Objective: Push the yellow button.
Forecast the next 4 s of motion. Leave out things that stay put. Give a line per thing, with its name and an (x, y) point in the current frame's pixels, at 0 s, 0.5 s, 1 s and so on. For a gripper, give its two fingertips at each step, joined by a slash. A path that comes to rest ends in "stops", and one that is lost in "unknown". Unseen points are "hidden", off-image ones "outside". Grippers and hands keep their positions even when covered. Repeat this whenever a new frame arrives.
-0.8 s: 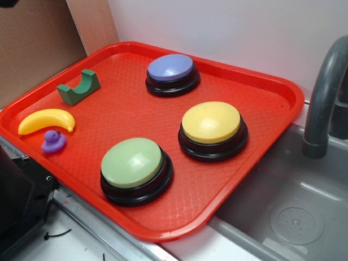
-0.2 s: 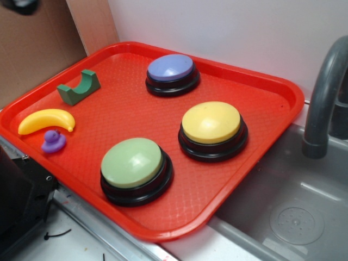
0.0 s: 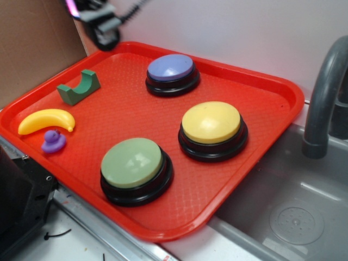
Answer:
robot's right gripper: (103, 24)/(123, 47) (219, 74)/(236, 102) (213, 93)/(230, 122) (203, 107)/(219, 137) (205, 110)/(221, 139) (191, 86)/(207, 114) (176, 64)/(195, 90) (167, 58)/(186, 83) (159, 52)/(179, 78)

